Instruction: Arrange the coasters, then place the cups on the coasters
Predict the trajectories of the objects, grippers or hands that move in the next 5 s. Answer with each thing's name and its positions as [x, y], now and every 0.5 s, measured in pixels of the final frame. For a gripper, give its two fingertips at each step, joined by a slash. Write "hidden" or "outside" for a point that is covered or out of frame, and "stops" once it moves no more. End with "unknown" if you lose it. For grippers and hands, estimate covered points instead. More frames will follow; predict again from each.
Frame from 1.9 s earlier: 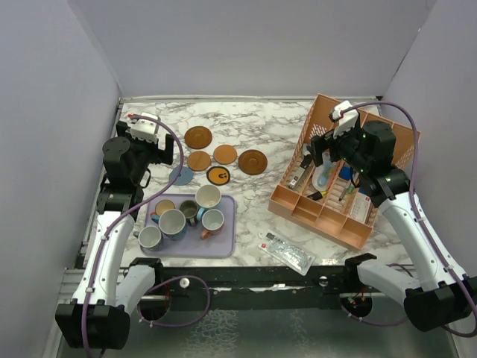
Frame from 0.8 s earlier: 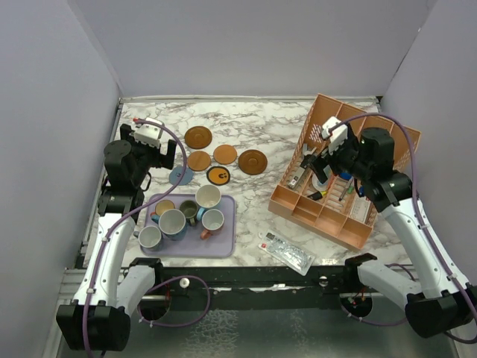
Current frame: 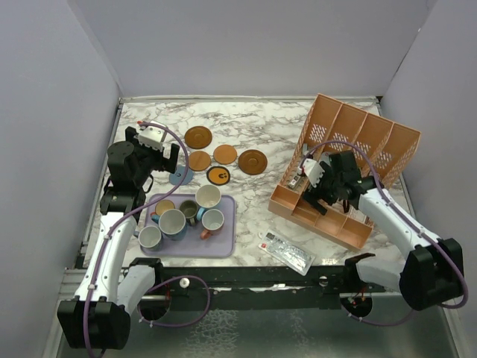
orange plastic desk organizer: [343, 172] [349, 159] [351, 145] stops
dark brown wooden coaster: [198, 137] [198, 137] [198, 137] [198, 137] [198, 137] [198, 137] [198, 137] [196, 137] [184, 139] stops
robot's left gripper: [150, 138]/[178, 149] [150, 139]/[178, 150] [151, 143]/[179, 154] [159, 154]/[183, 164] [166, 147]/[188, 156] [175, 129]/[196, 134] [180, 130]/[200, 136] [174, 131]/[192, 137] [160, 133]/[178, 137] [191, 116]/[211, 125] [235, 134]/[251, 149]
robot's right gripper: [312, 205]/[325, 184] [313, 188]/[324, 173] [311, 170]/[322, 155] [306, 157]/[320, 141] [297, 166]/[311, 152] [296, 169]/[309, 154] [296, 169]/[309, 154] [296, 169]/[309, 154] [296, 170]/[308, 156] [297, 170]/[310, 156] [300, 167]/[315, 154]

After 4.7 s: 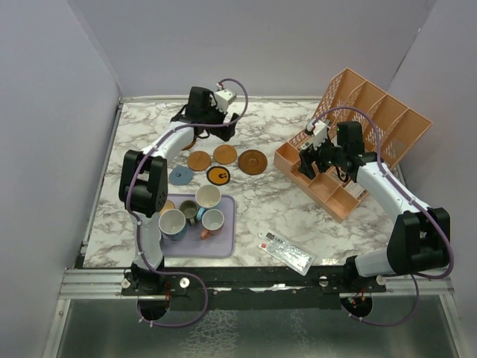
dark brown wooden coaster: [182, 139] [182, 139] [182, 139] [182, 139] [181, 139] [175, 141] [164, 145] [154, 151] [151, 153] [152, 154] [161, 158]
dark brown wooden coaster: [253, 162] [252, 162] [250, 158] [244, 145] [222, 135] [200, 134] [188, 131] [174, 134] stops
robot's left gripper: [215, 121]/[233, 133] [240, 143]/[254, 157] [236, 142]/[249, 156] [227, 132]/[240, 143] [201, 127]/[216, 135] [179, 124]/[195, 131] [164, 126]/[181, 131] [150, 132]/[170, 136] [150, 146]/[170, 149] [156, 152]/[175, 154] [166, 158]/[183, 159]

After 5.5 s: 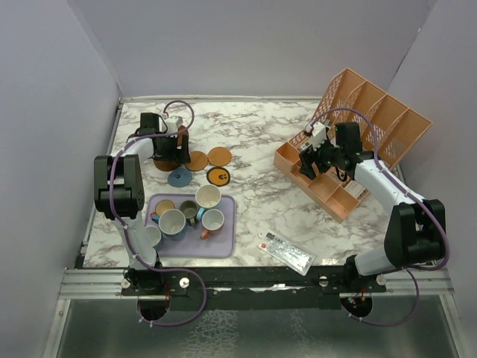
light wooden coaster: [196, 161] [198, 161] [198, 161] [198, 160] [199, 153] [203, 143] [204, 138] stops
robot's left gripper: [174, 159]/[191, 161] [178, 156]/[196, 159] [180, 152]/[199, 160] [178, 145]/[196, 155] [182, 133]/[200, 143] [182, 124]/[201, 133] [179, 120]/[197, 130] [182, 121]/[201, 130] [205, 130]/[222, 142] [207, 141]/[222, 155] [187, 146]/[203, 159]

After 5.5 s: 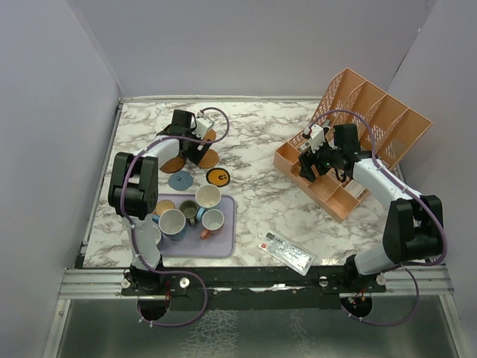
orange smiley coaster with black rim: [218, 177] [218, 177] [218, 177] [218, 177] [218, 177] [218, 177] [219, 177] [220, 175] [222, 169] [225, 164] [226, 163]
robot's left gripper: [181, 147]/[198, 159] [177, 147]/[194, 158] [184, 140]/[202, 151] [208, 151]/[220, 167] [209, 157]/[217, 176] [219, 162]/[220, 182] [224, 166]/[221, 187] [224, 168]/[220, 189] [228, 161]/[226, 179] [235, 153]/[234, 172] [223, 155]/[224, 175]

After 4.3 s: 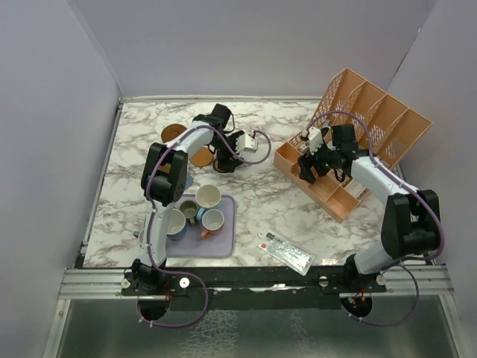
orange smiley coaster with black rim: [224, 164] [226, 163] [228, 158] [233, 144] [234, 138] stops
robot's left gripper: [234, 154]/[234, 172] [225, 155]/[225, 175] [224, 152]/[226, 168] [228, 138]/[232, 152] [224, 132]/[230, 146] [223, 132]/[230, 149] [199, 142]/[208, 159] [174, 175]/[185, 190] [168, 180]/[180, 193] [171, 180]/[182, 193] [188, 181]/[195, 196]

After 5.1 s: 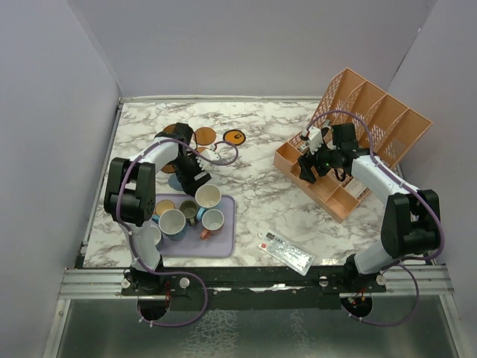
blue coaster: [180, 181] [180, 181] [180, 181] [180, 181] [180, 181] [180, 181] [183, 181] hidden [201, 185] stops
robot's left gripper: [190, 181]/[196, 196] [179, 176]/[189, 190] [168, 166]/[181, 180] [167, 168]/[181, 182] [165, 178]/[181, 191] [167, 175]/[182, 188] [175, 177]/[187, 190] [194, 180]/[202, 192] [220, 173]/[226, 186] [221, 170]/[229, 185] [193, 176]/[204, 191]

